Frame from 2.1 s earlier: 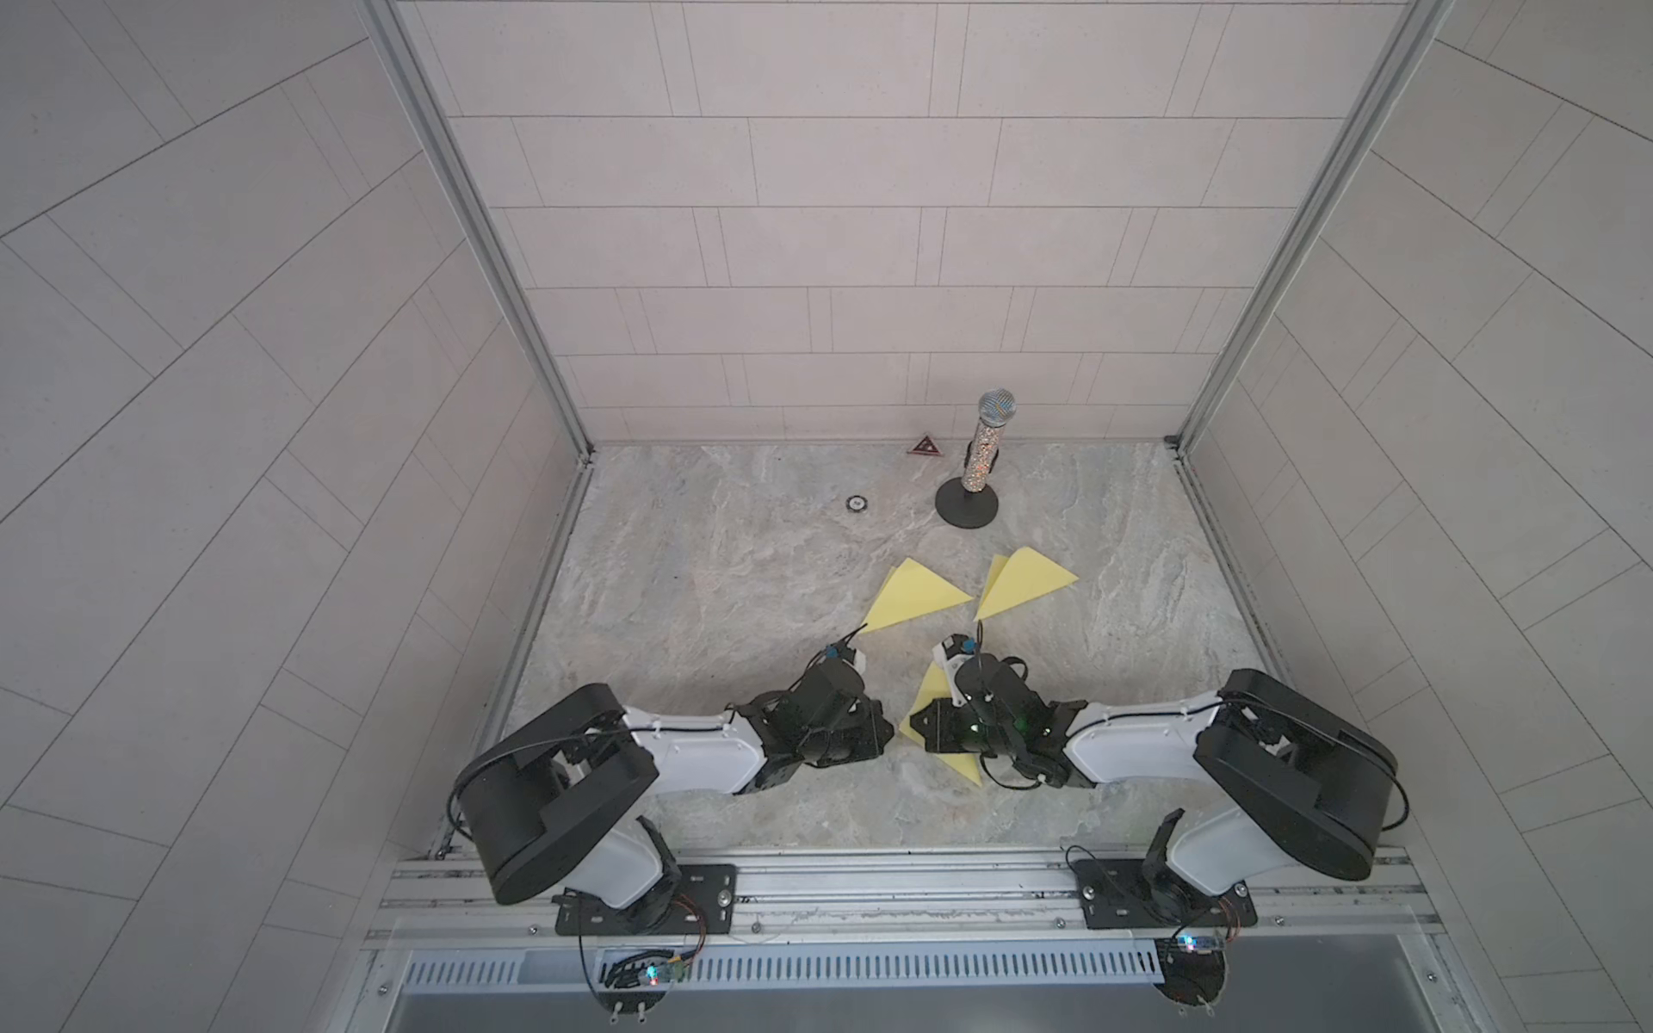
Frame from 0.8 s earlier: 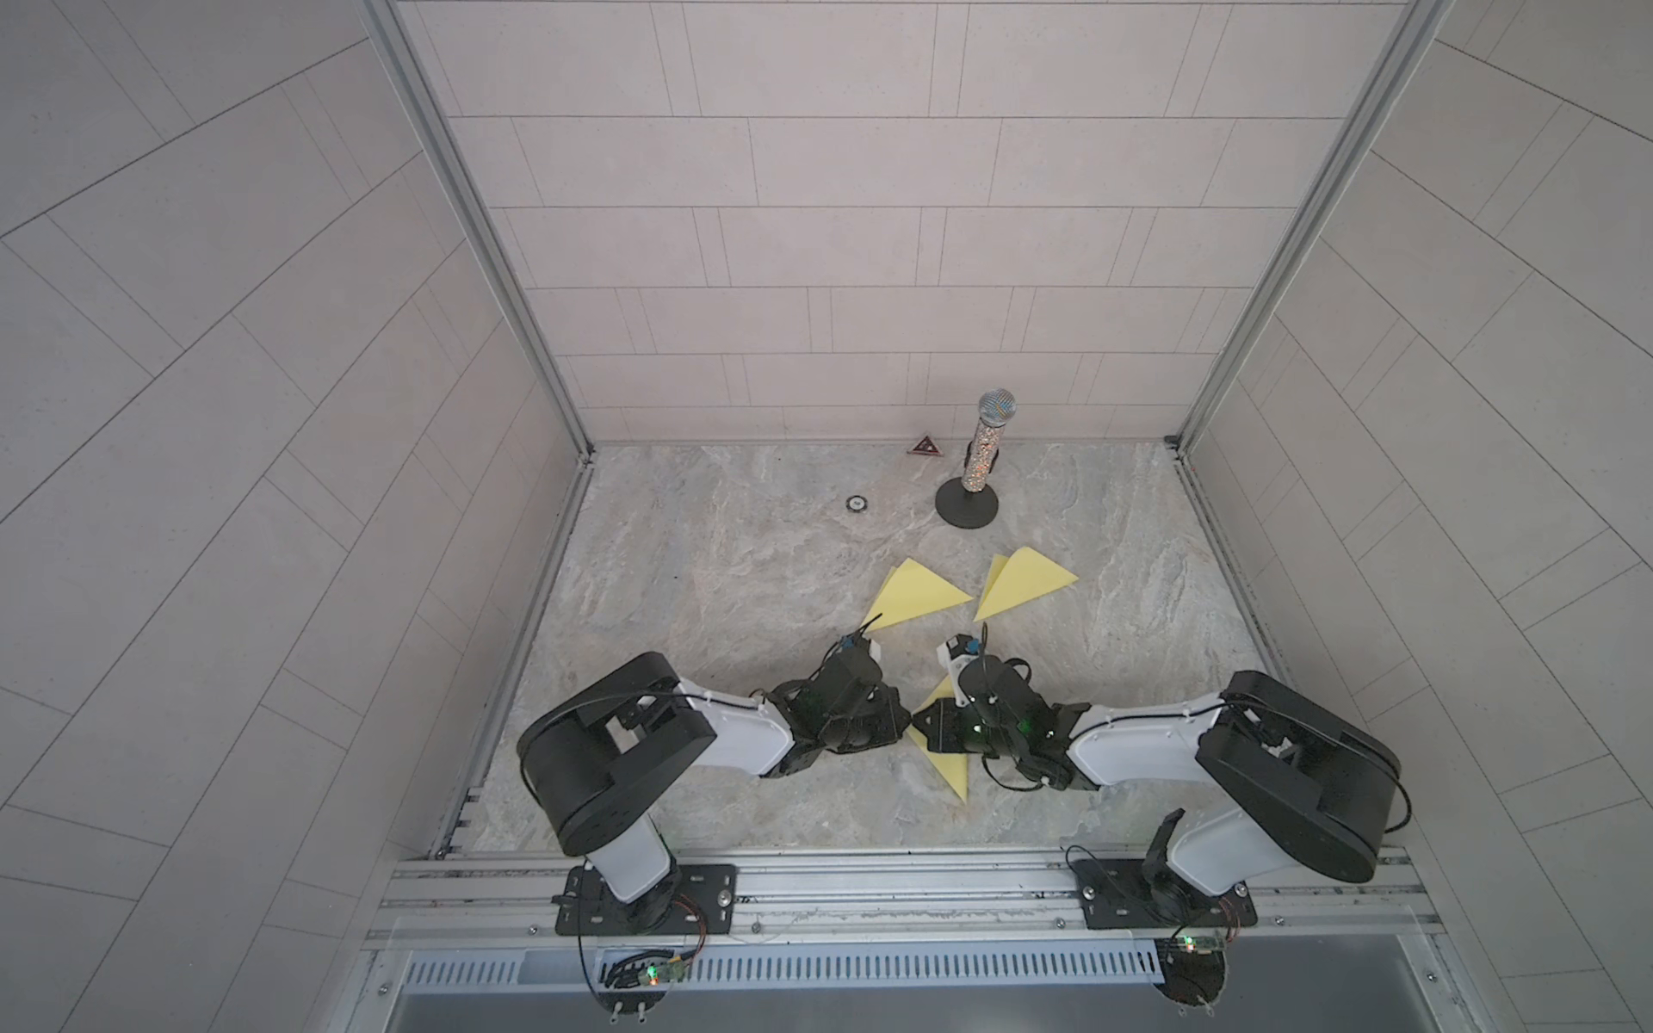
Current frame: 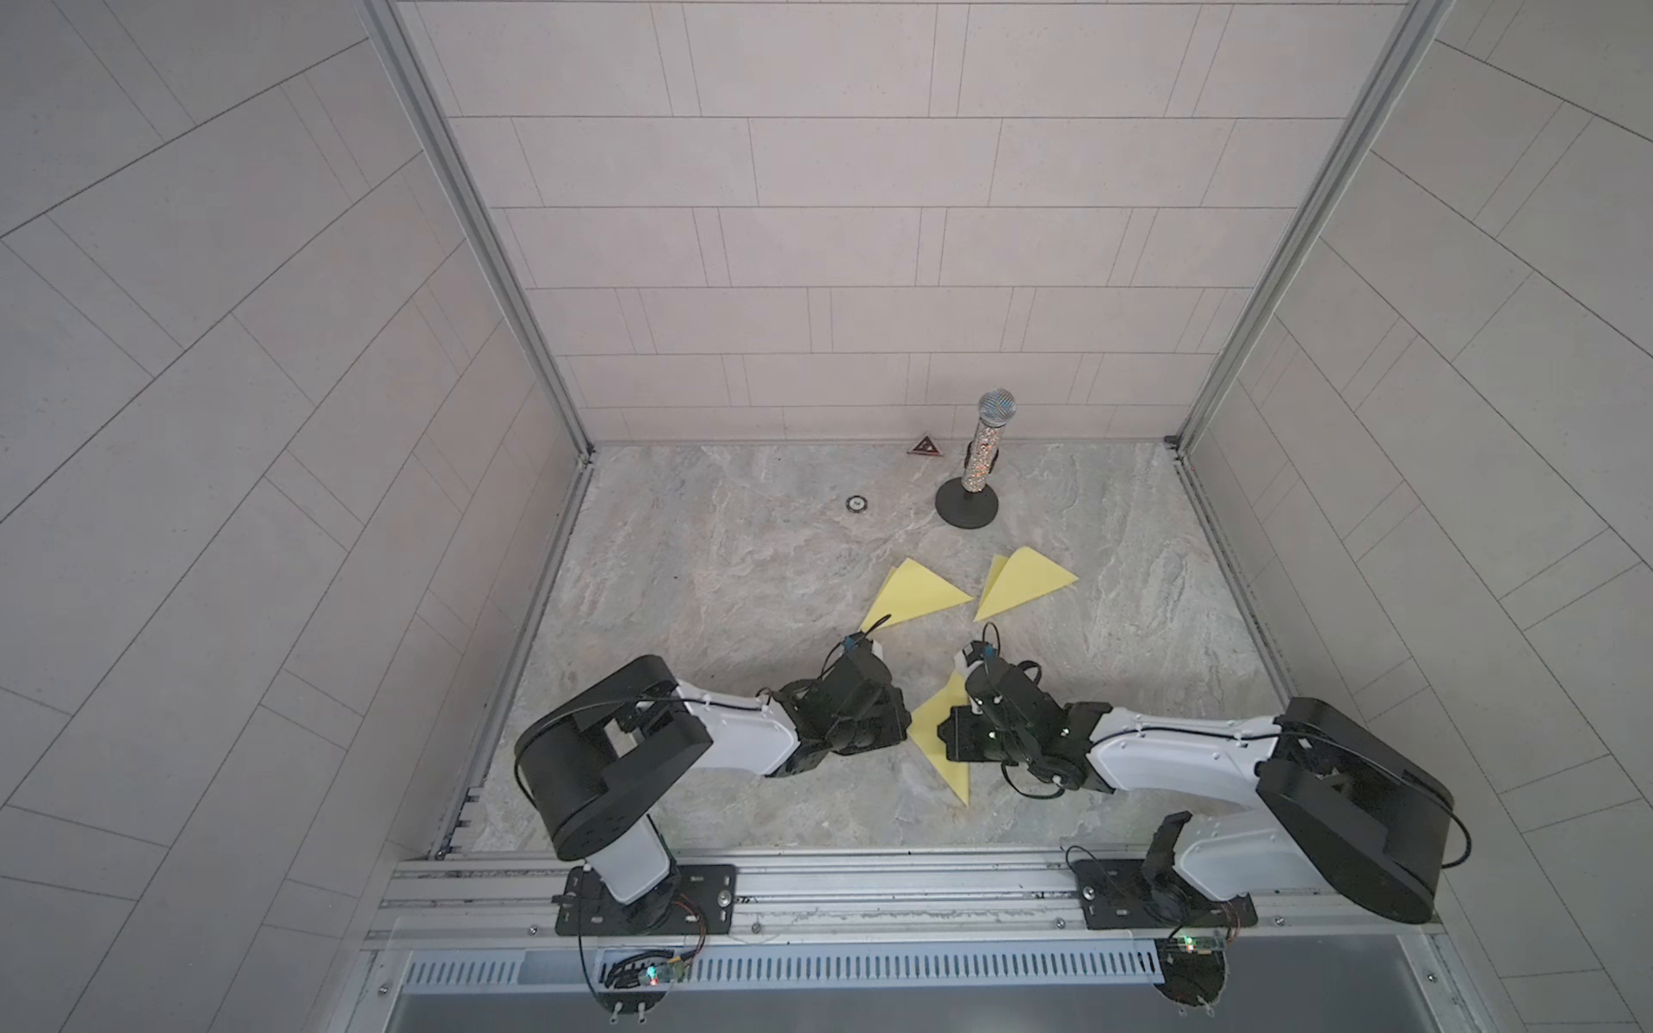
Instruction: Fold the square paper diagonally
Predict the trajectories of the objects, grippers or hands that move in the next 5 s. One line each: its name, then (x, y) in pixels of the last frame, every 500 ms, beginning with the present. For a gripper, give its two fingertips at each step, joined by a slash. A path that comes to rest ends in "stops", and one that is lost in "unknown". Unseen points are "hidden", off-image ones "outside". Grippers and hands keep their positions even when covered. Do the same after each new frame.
right gripper: (938, 726)/(938, 736) (969, 731)/(971, 741) (977, 730)/(979, 740) (963, 728)/(964, 735) (954, 729)/(955, 737) (943, 724)/(945, 732) (940, 726)/(943, 734) (940, 728)/(943, 735) (952, 739)/(955, 747) (947, 744)/(950, 752) (945, 755)/(948, 763)

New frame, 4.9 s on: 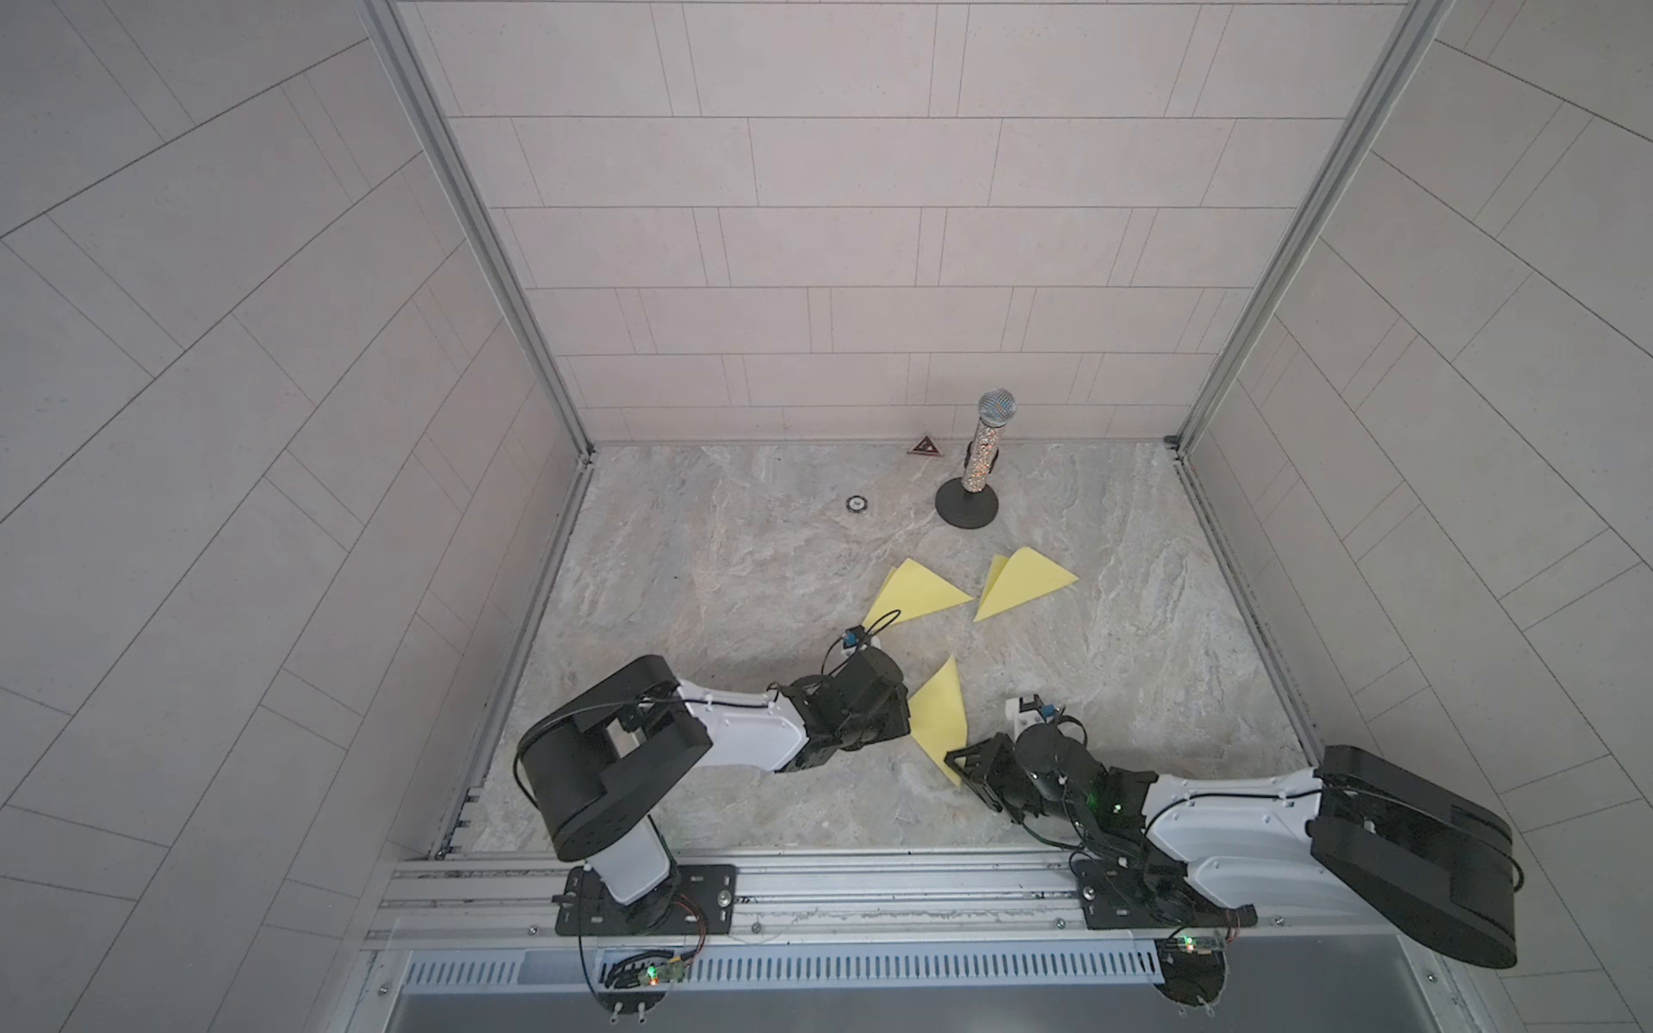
right gripper: (945, 754)/(948, 762) (945, 761)/(948, 768) (944, 766)/(946, 773) (943, 768)/(945, 776) (943, 754)/(945, 762) (939, 730)/(941, 738) (936, 716)/(936, 723) (935, 713)/(935, 721) (930, 703)/(930, 711) (930, 690)/(930, 697) (931, 672)/(931, 680)

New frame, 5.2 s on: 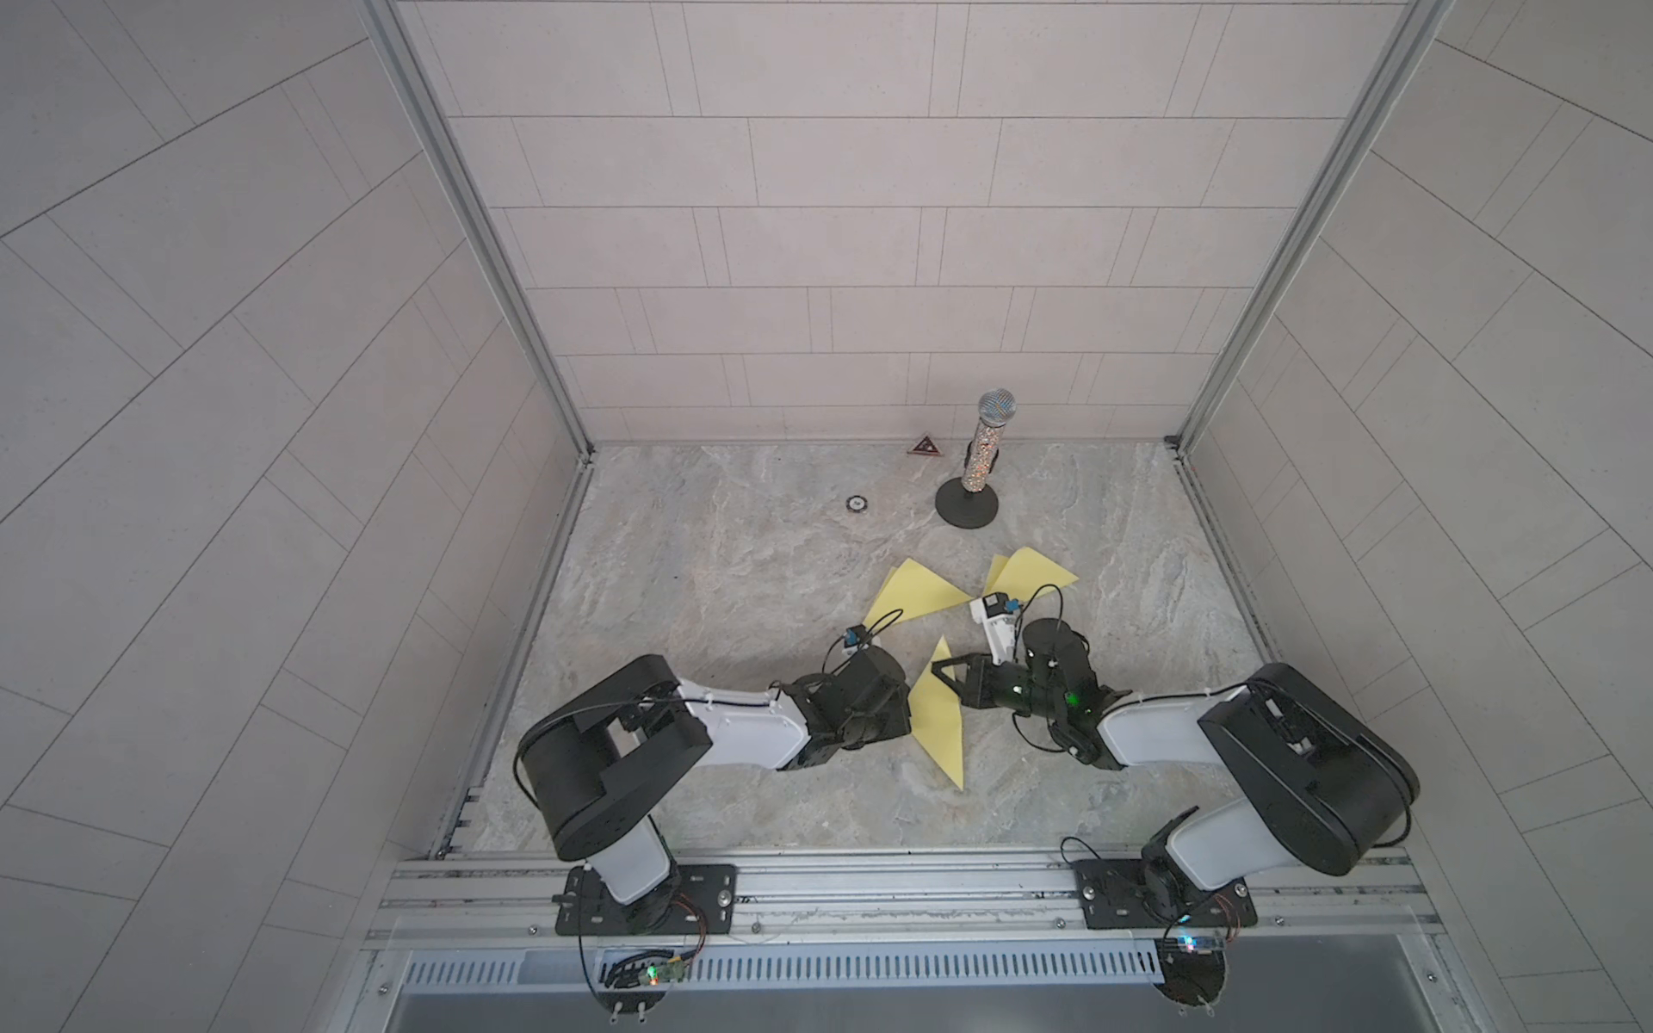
folded yellow paper: (940, 715) (940, 713) (940, 713) (943, 713) (943, 715) (943, 713) (941, 711) (950, 694) (963, 673) stops
left gripper: (912, 723)/(912, 715) (912, 723)/(912, 715) (912, 723)/(912, 715) (912, 723)/(912, 715) (912, 723)/(912, 715) (912, 723)/(912, 715) (912, 723)/(912, 715) (889, 722)/(889, 714) (861, 721)/(861, 713) (814, 726)/(812, 719) (779, 727)/(777, 719)
right gripper: (930, 664)/(930, 671) (930, 652)/(930, 660) (930, 642)/(930, 650) (932, 648)/(932, 656) (940, 679)/(940, 687) (932, 721)/(935, 728) (947, 712)/(950, 720) (961, 695)/(962, 701) (974, 675)/(974, 681) (973, 670)/(970, 674) (967, 668)/(961, 671)

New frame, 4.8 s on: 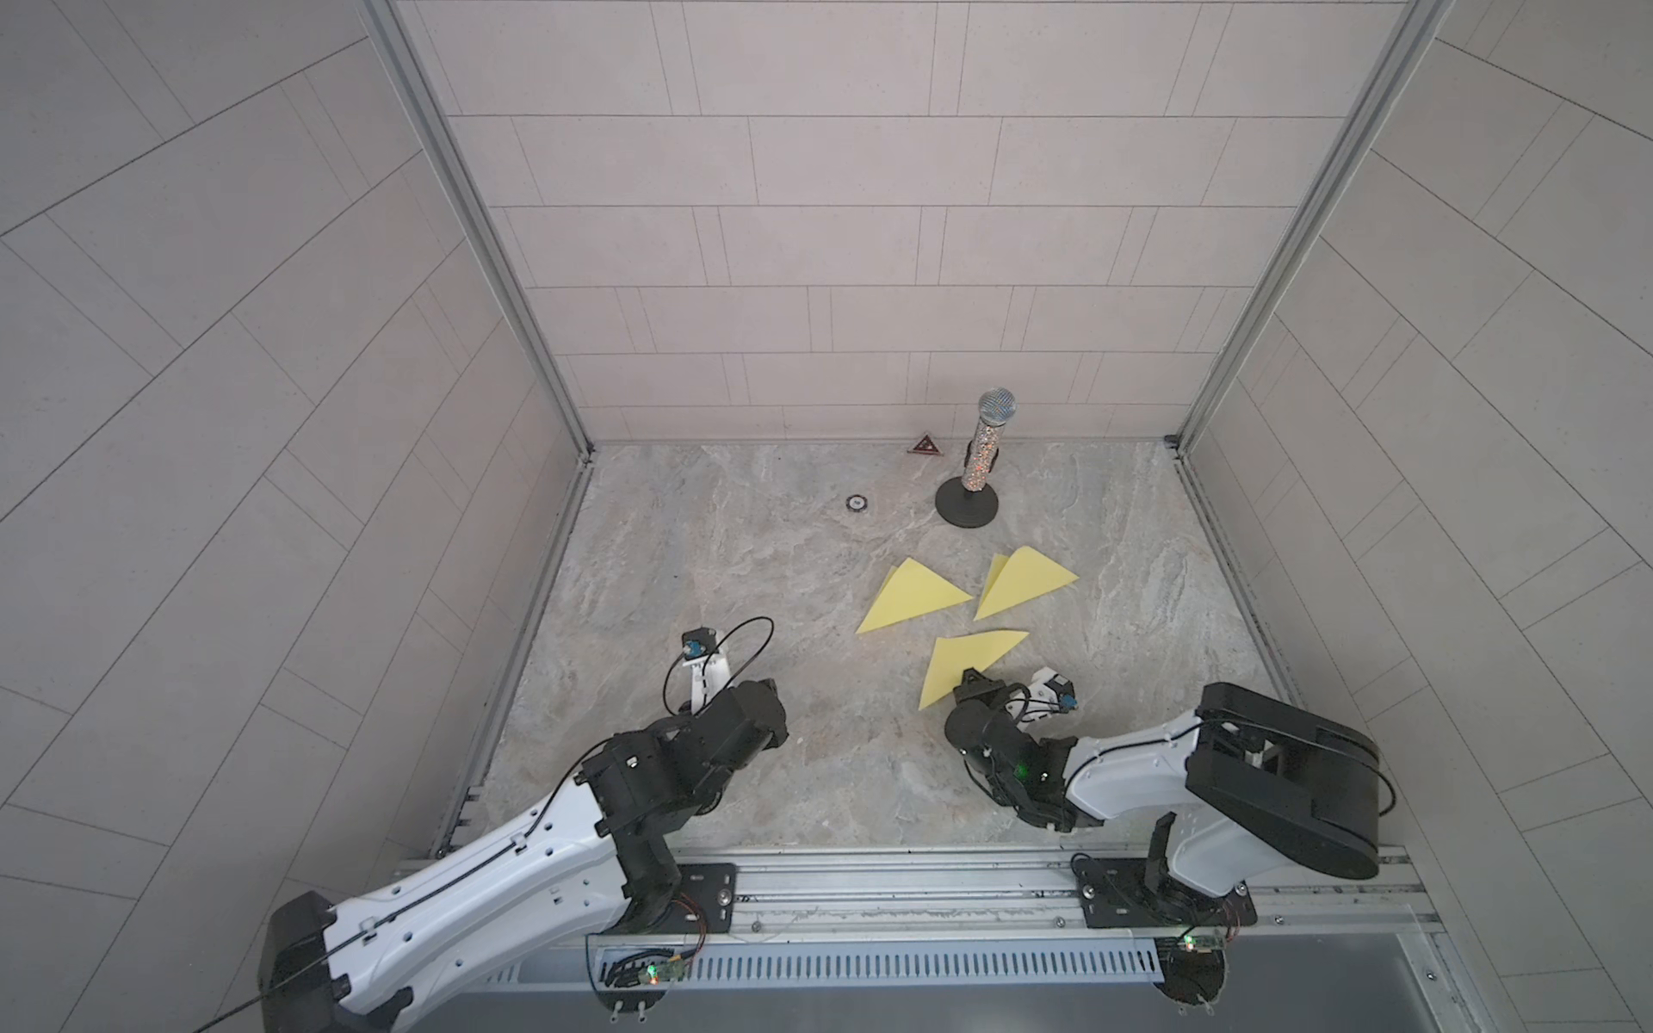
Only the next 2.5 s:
left gripper: (783, 731)/(780, 723) (774, 721)/(772, 713) (758, 685)/(754, 678) (736, 633)/(727, 626) (722, 616)/(712, 610) (710, 602)/(700, 597)
right gripper: (971, 669)/(966, 671) (961, 667)/(953, 671) (976, 649)/(967, 677) (1022, 617)/(1014, 675) (1058, 603)/(1049, 651) (1087, 591)/(1077, 633)

